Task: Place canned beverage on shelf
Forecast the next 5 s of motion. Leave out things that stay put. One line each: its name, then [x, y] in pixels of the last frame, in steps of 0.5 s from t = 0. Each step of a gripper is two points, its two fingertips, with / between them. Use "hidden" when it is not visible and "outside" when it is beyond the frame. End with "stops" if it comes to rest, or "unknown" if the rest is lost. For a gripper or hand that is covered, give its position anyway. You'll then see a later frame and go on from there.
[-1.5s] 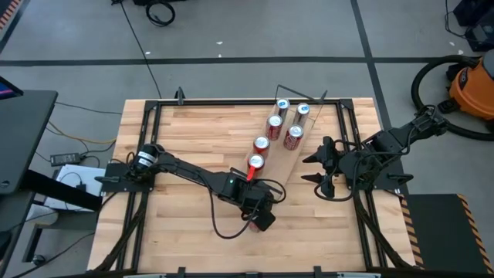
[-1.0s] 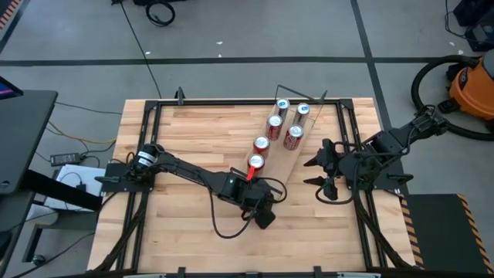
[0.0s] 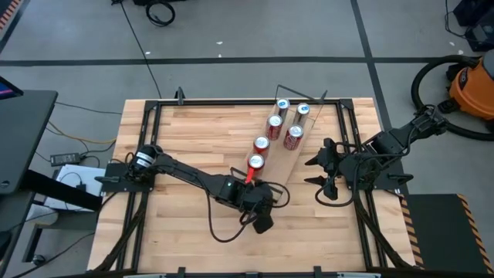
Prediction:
robot's left gripper: [260, 199]/[270, 216] [259, 203]/[262, 224] [246, 222]/[254, 241] [247, 209]/[250, 230] [252, 209]/[249, 231] [247, 218]/[241, 240] [227, 215]/[220, 234] [236, 217]/[233, 235] [249, 213]/[248, 230] [254, 214]/[254, 231] [253, 222]/[253, 239]
robot's right gripper: [304, 180]/[305, 165] [304, 180]/[305, 165] [306, 183]/[306, 168] [303, 209]/[302, 193] [283, 241]/[284, 227] [276, 252]/[280, 238] [282, 253]/[286, 238] [276, 243]/[280, 229] [267, 245]/[271, 232] [264, 240]/[269, 227] [269, 232]/[273, 219]

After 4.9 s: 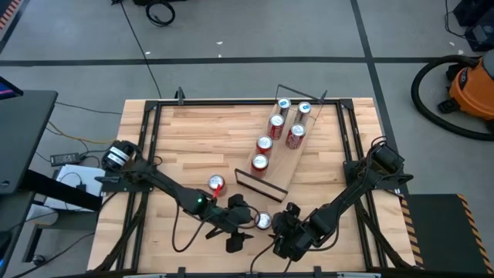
red soda can: [262, 222] [262, 222] [261, 222] [261, 223] [259, 223] [259, 224] [259, 224] [259, 223] [260, 223] [260, 221] [264, 202]
robot's left gripper: [253, 220]/[254, 237] [253, 219]/[253, 236] [256, 213]/[257, 230] [251, 219]/[251, 236] [248, 217]/[248, 234] [246, 220]/[247, 237] [250, 221]/[250, 238] [251, 220]/[251, 237] [251, 220]/[252, 237] [251, 221]/[251, 238] [245, 213]/[245, 230]
robot's right gripper: [268, 235]/[273, 221] [271, 232]/[276, 219] [269, 224]/[274, 211] [268, 222]/[273, 209] [272, 230]/[277, 217] [273, 235]/[279, 221] [263, 233]/[269, 212] [256, 230]/[261, 208] [253, 231]/[257, 209] [252, 229]/[255, 212] [255, 209]/[258, 190]

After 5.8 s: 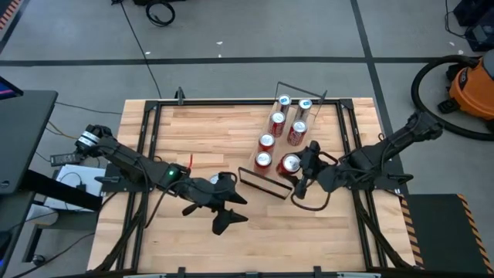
red soda can: [287, 166] [289, 174] [286, 175] stops
robot's left gripper: [247, 204]/[247, 220] [247, 204]/[248, 219] [248, 199]/[250, 214] [248, 199]/[250, 213] [246, 198]/[248, 213] [231, 194]/[236, 208] [217, 172]/[222, 189] [210, 167]/[220, 178] [213, 173]/[222, 186] [214, 176]/[224, 188] [215, 179]/[224, 192]
robot's right gripper: [279, 173]/[286, 155] [281, 180]/[287, 165] [279, 180]/[283, 165] [278, 180]/[282, 164] [277, 180]/[279, 164] [276, 170]/[280, 152] [279, 166]/[283, 146] [283, 172]/[288, 152] [283, 176]/[289, 156] stops

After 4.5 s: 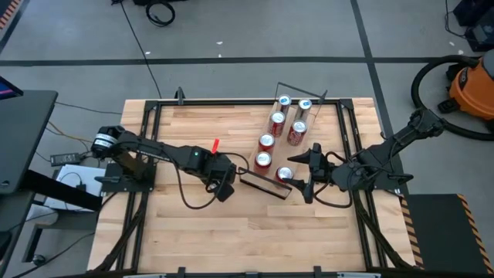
red soda can: [218, 185] hidden hidden [221, 204] [227, 204] [228, 201] hidden hidden hidden hidden hidden
robot's left gripper: [214, 176]/[224, 188] [215, 179]/[224, 192] [222, 191]/[221, 207] [227, 196]/[218, 211] [233, 193]/[226, 210] [228, 191]/[229, 207] [226, 181]/[238, 190] [226, 186]/[240, 193] [225, 187]/[239, 195] [226, 187]/[237, 199] [230, 189]/[237, 202]

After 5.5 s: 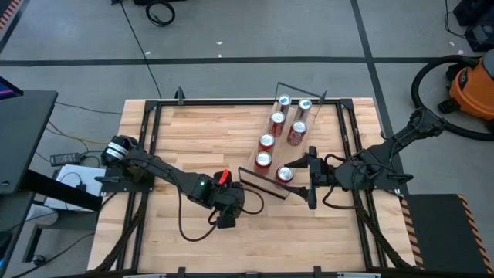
robot's left gripper: [234, 192]/[236, 207] [233, 195]/[240, 209] [217, 201]/[223, 216] [208, 211]/[209, 224] [203, 201]/[203, 212] [206, 203]/[206, 212] [214, 200]/[215, 209] [217, 194]/[218, 203] [217, 195]/[218, 204] [217, 194]/[219, 203] [217, 191]/[218, 200]
robot's right gripper: [282, 187]/[284, 166] [276, 202]/[275, 179] [251, 214]/[250, 192] [234, 218]/[234, 197] [234, 223]/[237, 202] [232, 222]/[236, 202] [233, 217]/[237, 198] [230, 229]/[233, 209] [236, 222]/[239, 202] [232, 228]/[236, 209] [234, 216]/[239, 198]

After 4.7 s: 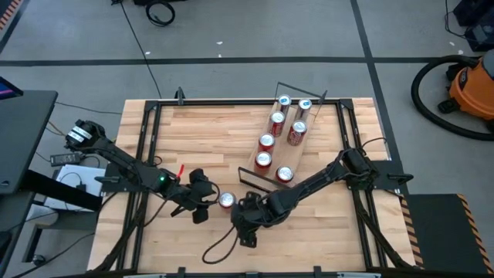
red soda can: [228, 202] [225, 207] [224, 210] [224, 212] [226, 212] [227, 213] [228, 210] [234, 194] [254, 178] [274, 162] [290, 151]
robot's right gripper: [237, 231]/[240, 211] [232, 215]/[237, 197] [232, 229]/[237, 210] [227, 226]/[234, 206] [222, 219]/[228, 198] [222, 216]/[227, 199] [221, 220]/[225, 202] [226, 198]/[230, 177] [250, 175]/[254, 154] [276, 155]/[281, 137] [284, 157]/[289, 141]

